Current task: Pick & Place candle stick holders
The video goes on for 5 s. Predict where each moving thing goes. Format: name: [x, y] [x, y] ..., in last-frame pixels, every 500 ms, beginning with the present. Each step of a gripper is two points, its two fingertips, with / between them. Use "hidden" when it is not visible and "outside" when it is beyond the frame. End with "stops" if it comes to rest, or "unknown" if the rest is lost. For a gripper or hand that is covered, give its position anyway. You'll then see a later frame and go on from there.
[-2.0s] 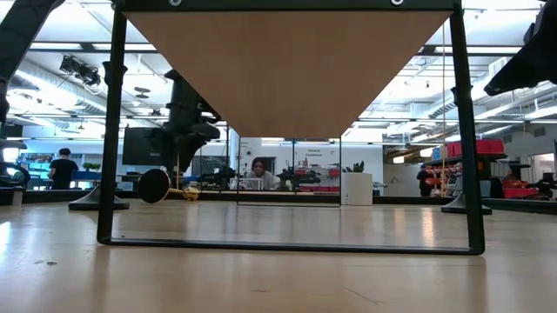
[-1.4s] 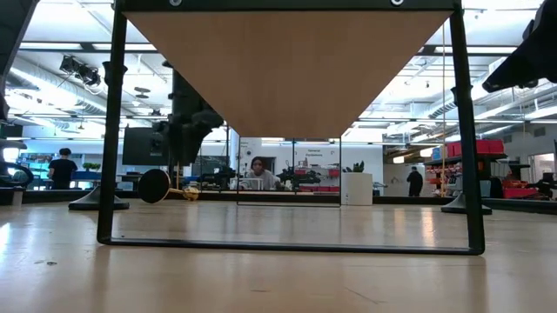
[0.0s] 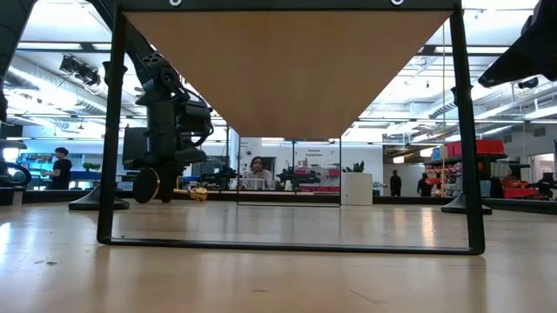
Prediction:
gold candlestick holder: [170, 187] [176, 172] [193, 97] hidden hidden hidden hidden hidden hidden hidden hidden
robot's left gripper: [167, 211]/[167, 211] [174, 192]/[174, 192] [200, 121]/[200, 121] [227, 80]/[227, 80] [231, 74]/[231, 74] [253, 89]/[253, 89] [265, 92]/[265, 92] [268, 106]/[268, 106] stops
robot's right gripper: [480, 85]/[480, 85] [480, 83]/[480, 83] [479, 83]/[479, 83] [479, 83]/[479, 83] [472, 78]/[472, 78] [467, 79]/[467, 79] stops

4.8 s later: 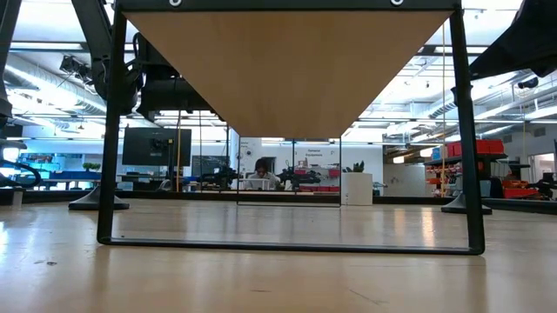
robot's left gripper: [269, 105]/[269, 104] [268, 102]/[269, 100] [266, 100]/[267, 92] [254, 90]/[254, 82] [221, 62]/[218, 52] [165, 5]/outside outside outside outside outside outside

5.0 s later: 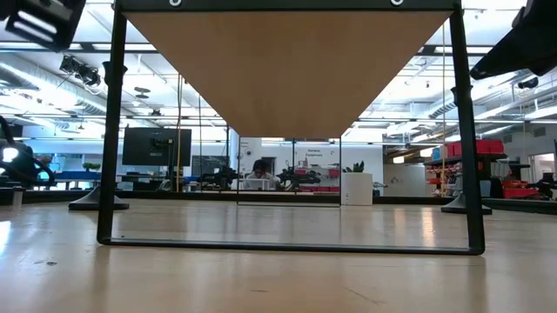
robot's right gripper: [471, 77]/[471, 77] [472, 77]/[472, 77] [472, 76]/[472, 76] [472, 75]/[472, 75] [472, 75]/[472, 75] [472, 72]/[472, 72] [431, 35]/[431, 35] outside outside outside outside

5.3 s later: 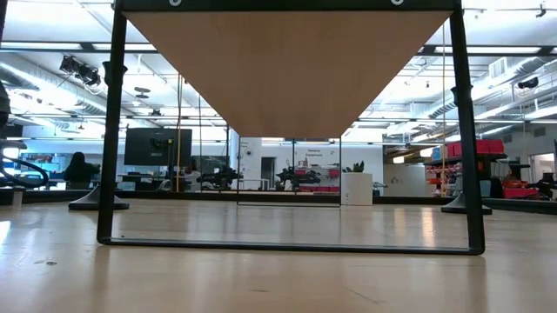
robot's left gripper: outside outside outside outside outside outside outside outside outside [218, 7]/outside [211, 34]/[212, 23]
robot's right gripper: outside outside outside outside outside outside [348, 17]/[348, 18] [329, 47]/[329, 47] [323, 63]/[323, 63] [316, 75]/[317, 75] [316, 82]/[316, 82]

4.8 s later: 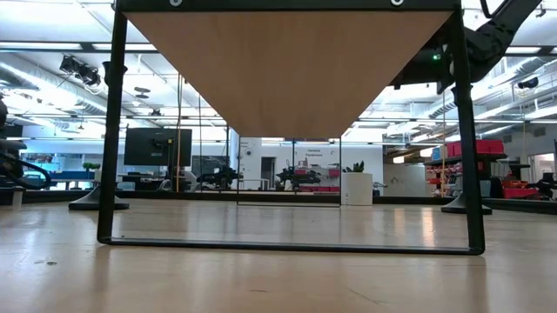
robot's right gripper: [316, 79]/[316, 80] [316, 88]/[318, 90] [325, 79]/[326, 82] [338, 67]/[339, 70] [390, 64]/[393, 72] [441, 62]/[441, 73] [445, 69]/[449, 81] [452, 77]/[456, 92] [452, 81]/[458, 95] [451, 72]/[455, 86] [456, 91]/[464, 104]

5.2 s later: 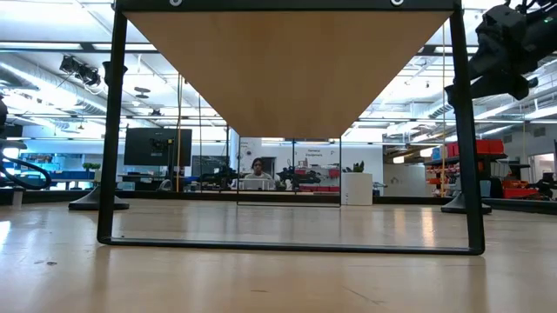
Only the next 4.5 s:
black candlestick holder: [465, 150] [465, 150] [465, 150] [463, 150] [460, 150] [453, 143] [440, 126] [427, 58] [421, 7] hidden
robot's right gripper: [453, 89]/[459, 102] [452, 84]/[458, 97] [462, 93]/[469, 106] [460, 112]/[467, 125] [456, 124]/[462, 132] [457, 128]/[457, 128] [445, 113]/[445, 113] [435, 37]/[435, 37] outside outside

